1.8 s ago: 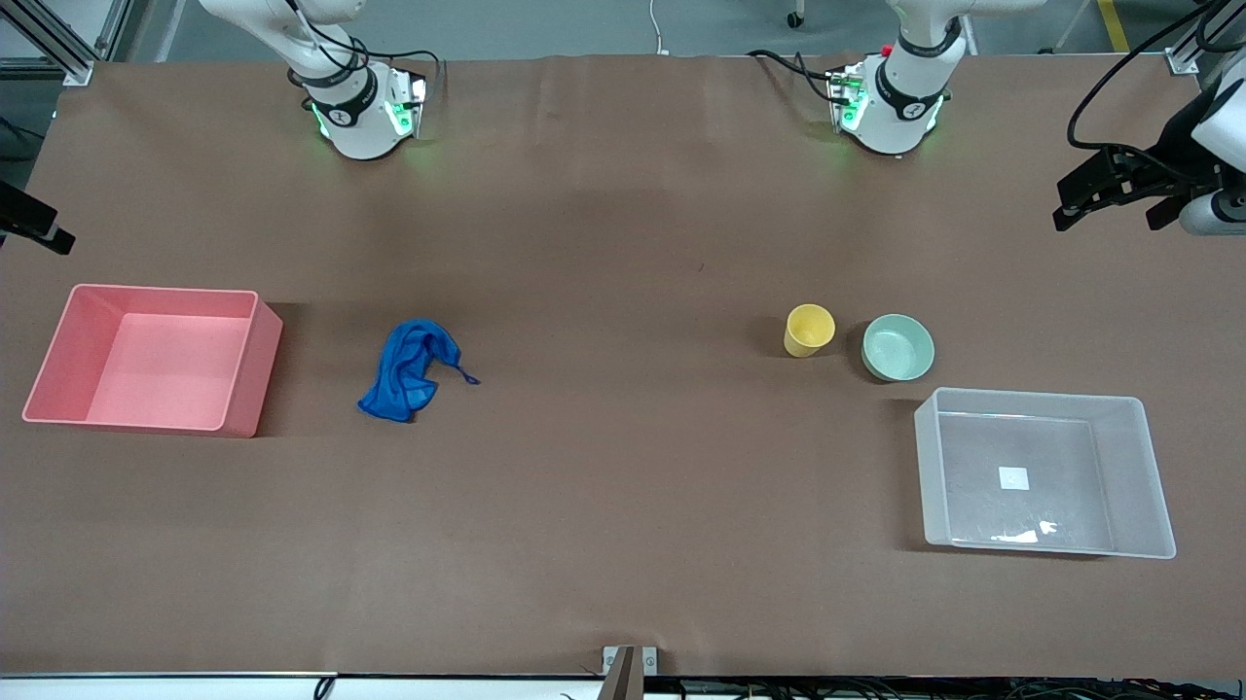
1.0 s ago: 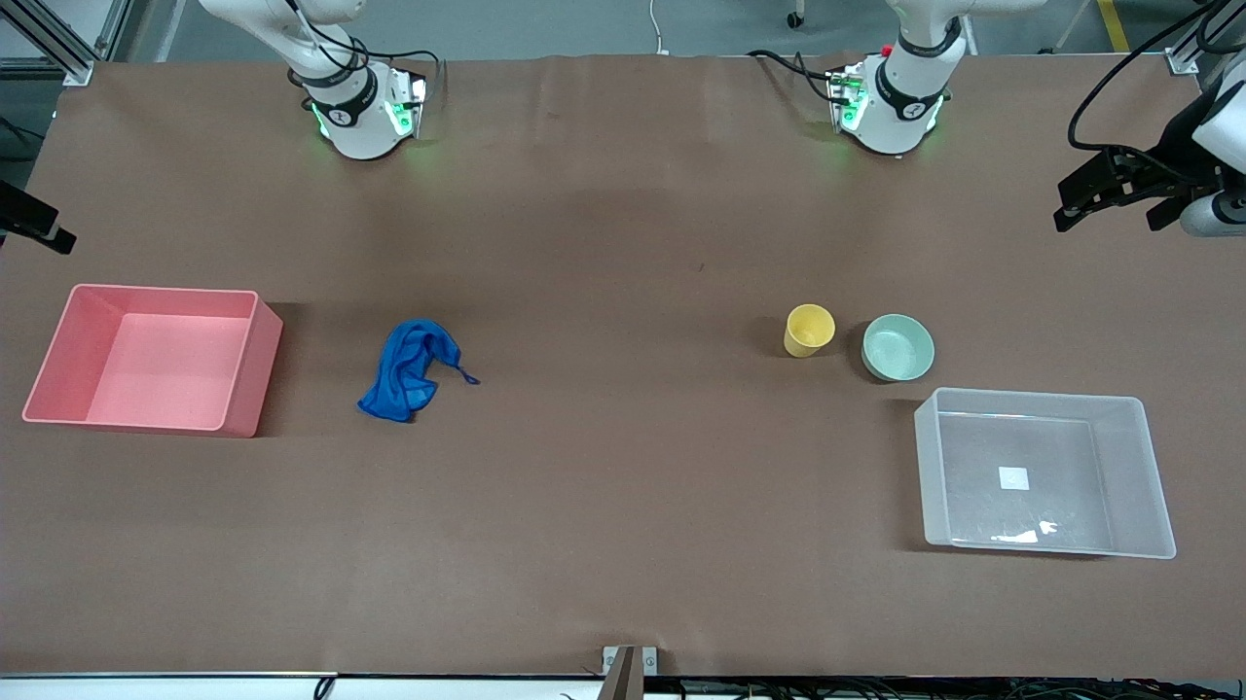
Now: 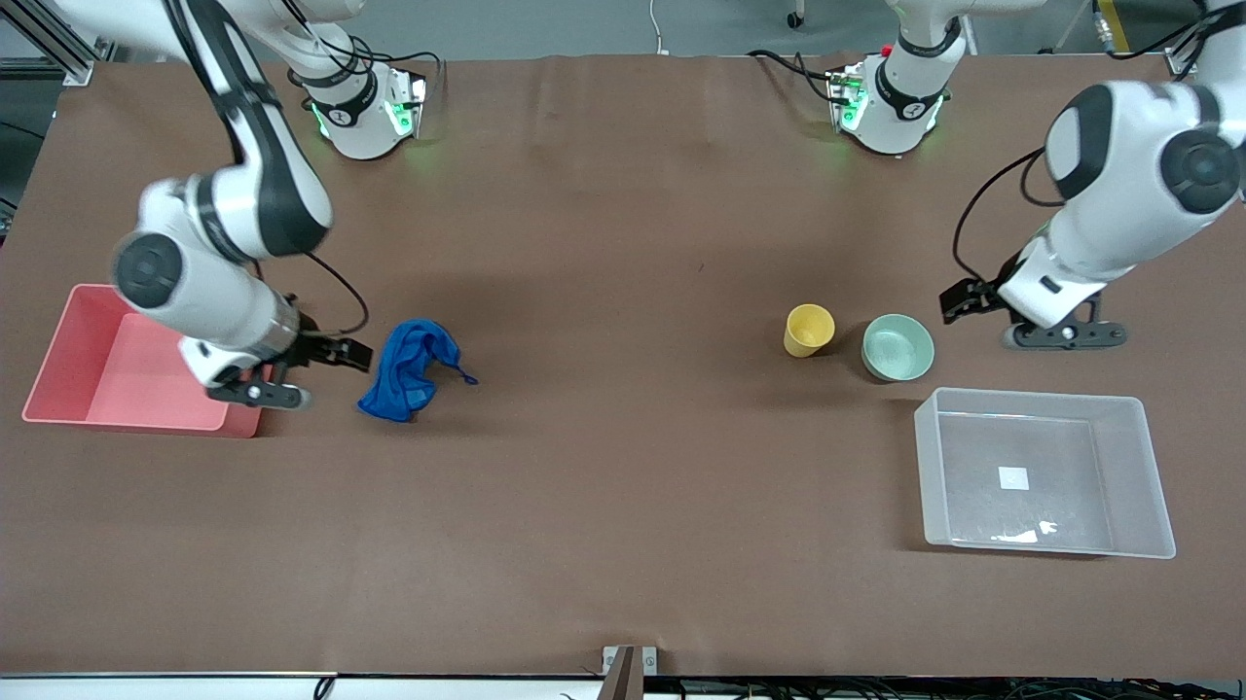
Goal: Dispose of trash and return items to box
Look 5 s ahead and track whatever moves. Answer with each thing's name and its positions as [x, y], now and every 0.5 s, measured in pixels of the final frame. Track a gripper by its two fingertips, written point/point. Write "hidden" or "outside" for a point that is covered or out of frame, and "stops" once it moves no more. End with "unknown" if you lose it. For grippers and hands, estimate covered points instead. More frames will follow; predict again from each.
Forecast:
blue cloth: [411, 369] [411, 369] [407, 366] [328, 354] [248, 343] [103, 335] [149, 353] [202, 356] stops
mint green bowl: [897, 348] [897, 348] [897, 348] [902, 339] [907, 331] [986, 349] [1052, 441] [1039, 480] [1027, 483] [1015, 484] [1005, 484]
robot's left gripper: [949, 318]/[1010, 317] [902, 336]/[953, 336] [889, 348]/[933, 348] [903, 357]/[918, 357] [935, 338]/[937, 338] [1015, 350]/[1017, 350] [1081, 446]/[1083, 446] [1069, 485]/[1071, 485] [1048, 491]/[1051, 491] [1025, 487]/[1054, 488] [1071, 451]/[1129, 458]
robot's right gripper: [309, 360]/[365, 365] [360, 384]/[407, 390] [378, 379]/[405, 382] [376, 372]/[384, 374] [231, 363]/[241, 366] [78, 356]/[89, 356] [130, 372]/[139, 372] [168, 363]/[192, 363] [103, 362]/[161, 365] [26, 281]/[96, 290] outside/[54, 244]

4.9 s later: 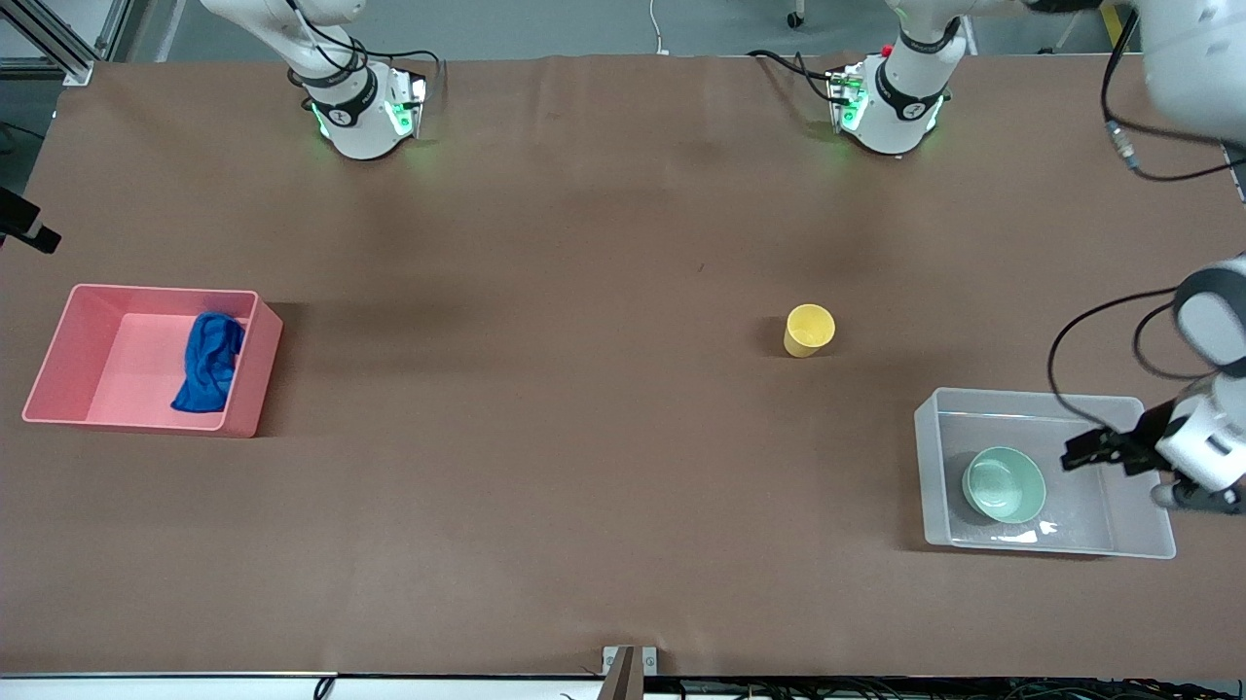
yellow cup: [808, 331] [808, 331] [808, 331] [808, 331] [808, 331] [812, 329] [897, 363] [991, 417] [1024, 460] [1010, 457] [1012, 457]
robot's left gripper: [1066, 462]/[1123, 467] [1031, 349]/[1092, 358] [892, 304]/[946, 311] [825, 318]/[872, 327] [808, 333]/[846, 342] [824, 339]/[827, 340] [892, 347]/[894, 347] [1024, 433]/[1026, 433] [1049, 465]/[1051, 465] [1027, 464]/[1056, 467] [1063, 462]/[1132, 469]
robot's right gripper: outside/[54, 246] outside/[38, 231] outside/[40, 227] stops

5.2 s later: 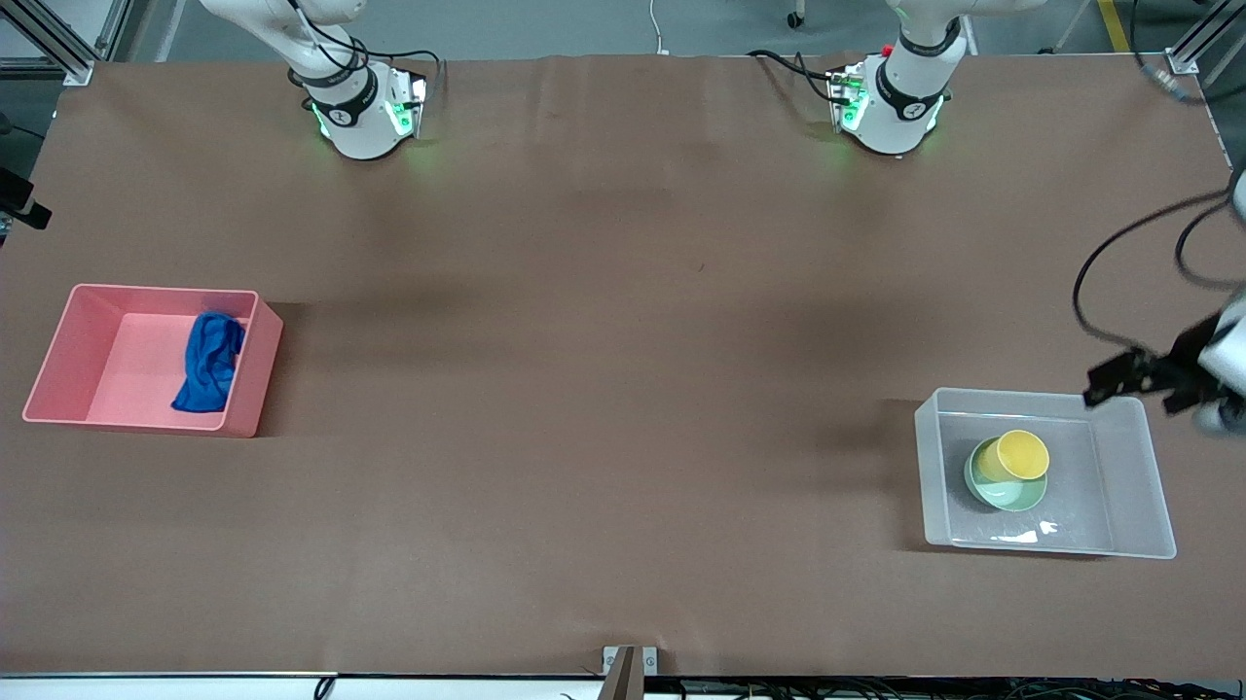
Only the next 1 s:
robot's left gripper: [1087, 405]/[1159, 411] [1079, 268]/[1163, 275] [1118, 204]/[1214, 211]

